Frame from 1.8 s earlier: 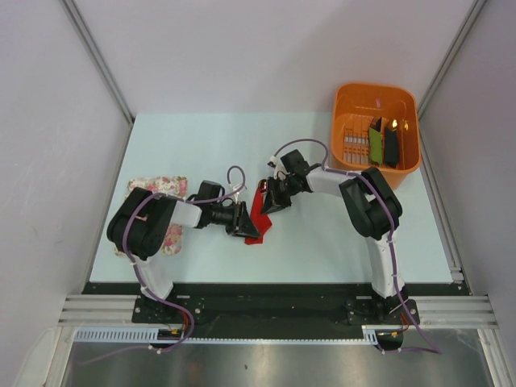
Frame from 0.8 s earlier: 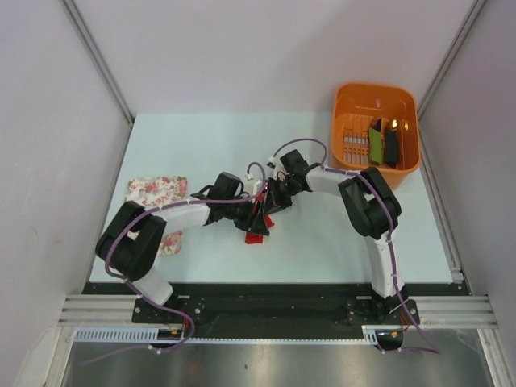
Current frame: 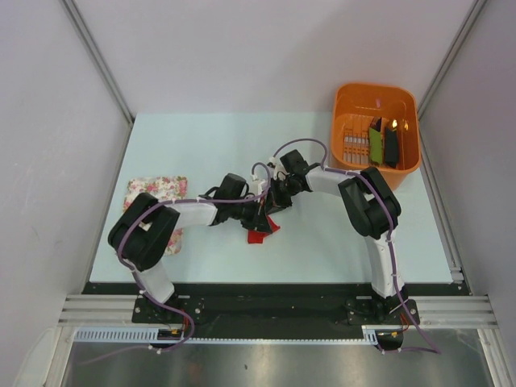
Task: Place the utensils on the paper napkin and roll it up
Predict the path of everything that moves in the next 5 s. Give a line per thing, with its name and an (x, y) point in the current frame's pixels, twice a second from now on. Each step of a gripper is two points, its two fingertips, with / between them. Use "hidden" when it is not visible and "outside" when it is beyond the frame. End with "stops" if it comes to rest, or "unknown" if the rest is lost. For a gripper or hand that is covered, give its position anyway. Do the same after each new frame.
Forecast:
red napkin roll with utensils: (262, 214) (261, 214) (261, 214) (261, 214) (261, 214) (261, 214) (260, 214) (260, 213) (260, 211) (259, 208) (259, 203)
robot's left gripper: (273, 232)/(273, 232) (269, 236)/(269, 236) (270, 235)/(270, 235) (261, 222)/(263, 222) (256, 236)/(256, 236) (256, 235)/(256, 235) (256, 236)/(256, 236) (254, 234)/(256, 233) (237, 209)/(244, 209) (233, 210)/(241, 209) (234, 200)/(241, 205)
robot's right gripper: (263, 214)/(263, 214) (259, 210)/(266, 212) (261, 212)/(265, 213) (263, 216)/(263, 216) (262, 216)/(264, 216) (257, 212)/(265, 213) (257, 213)/(263, 214) (260, 213)/(260, 213) (260, 211)/(260, 211) (258, 205)/(258, 205) (258, 198)/(258, 198)

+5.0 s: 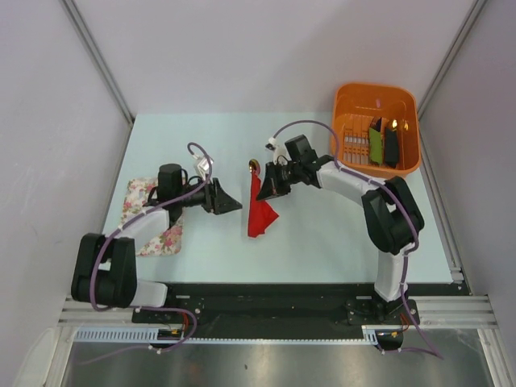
red napkin roll with utensils: (259, 204) (258, 199) (257, 197) (257, 197) (261, 199) (257, 190) (253, 181) (254, 182) (252, 183) stops
robot's left gripper: (234, 201)/(242, 205) (244, 196)/(254, 206) (252, 199)/(260, 206) (257, 200)/(257, 200) (260, 202)/(260, 202) (260, 195)/(260, 195) (258, 186)/(258, 186) (246, 173)/(249, 178) (247, 166)/(249, 172) (252, 168)/(253, 168) (254, 170)/(254, 170)
robot's right gripper: (258, 199)/(258, 199) (257, 190)/(257, 190) (254, 190)/(254, 190) (253, 190)/(253, 190) (255, 174)/(269, 168) (252, 209)/(261, 196) (253, 203)/(254, 201) (255, 203)/(255, 203) (253, 207)/(253, 207) (252, 208)/(252, 208) (250, 210)/(254, 204)

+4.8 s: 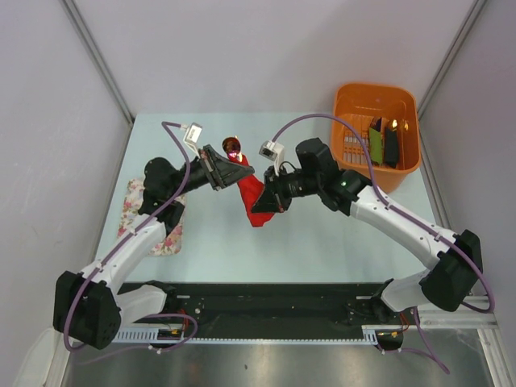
red napkin roll with utensils: (250, 185) (249, 188) (248, 190) (247, 192) (245, 195) (244, 195) (244, 186) (243, 182) (241, 180) (241, 179) (241, 176)
robot's left gripper: (253, 168)/(253, 168) (254, 172)/(254, 172) (250, 172)/(250, 172) (249, 174)/(249, 174) (249, 181)/(249, 181) (252, 184)/(252, 184) (244, 169)/(244, 169) (237, 166)/(237, 166) (240, 162)/(240, 162) (244, 163)/(244, 163) (245, 161)/(245, 161)
robot's right gripper: (252, 208)/(252, 208) (255, 200)/(260, 193) (267, 204)/(271, 195) (274, 204)/(274, 204) (266, 209)/(266, 209) (249, 212)/(249, 212) (278, 170)/(284, 165) (251, 188)/(260, 178) (241, 200)/(252, 189) (242, 202)/(248, 193) (241, 199)/(241, 199)

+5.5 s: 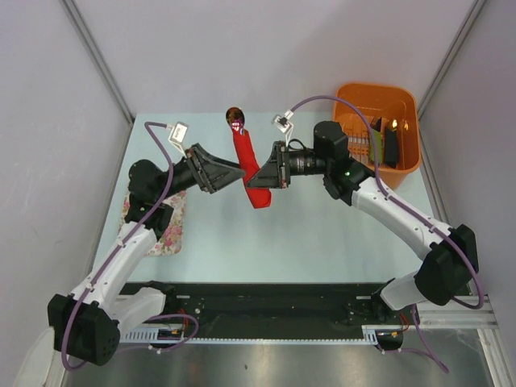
red napkin roll with utensils: (248, 161) (247, 160) (246, 160) (248, 160) (248, 157) (253, 149) (291, 132) (359, 114) (354, 121) (345, 130) (343, 137)
robot's left gripper: (241, 166)/(245, 170) (249, 171)/(250, 174) (252, 170)/(252, 170) (252, 168)/(252, 168) (253, 166)/(253, 166) (251, 160)/(251, 160) (233, 149)/(246, 160) (219, 157)/(237, 172) (210, 167)/(229, 181) (208, 174)/(227, 186) (207, 169)/(226, 180)
robot's right gripper: (247, 184)/(247, 184) (245, 184)/(245, 184) (244, 184)/(244, 184) (248, 182)/(252, 176) (251, 182)/(256, 176) (251, 174)/(251, 174) (296, 150)/(296, 150) (357, 132)/(357, 132) (353, 139)/(353, 139) (344, 146)/(344, 146) (341, 152)/(341, 152)

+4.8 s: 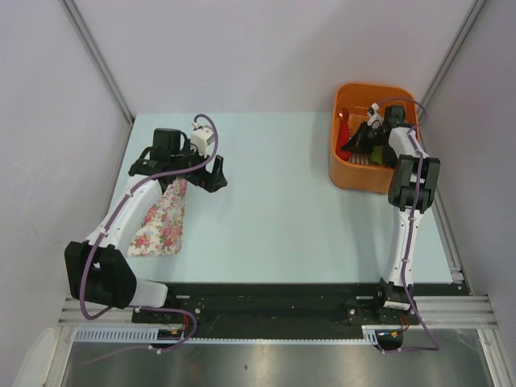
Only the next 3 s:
robot's left gripper: (206, 171)/(226, 182) (209, 168)/(227, 178) (209, 164)/(228, 173) (205, 159)/(225, 168) (199, 146)/(221, 154) (196, 125)/(219, 128) (188, 171)/(213, 172)
robot's right gripper: (342, 150)/(342, 150) (342, 152)/(343, 153) (341, 150)/(346, 154) (338, 144)/(351, 153) (342, 130)/(359, 139) (352, 120)/(372, 124) (337, 176)/(358, 175)

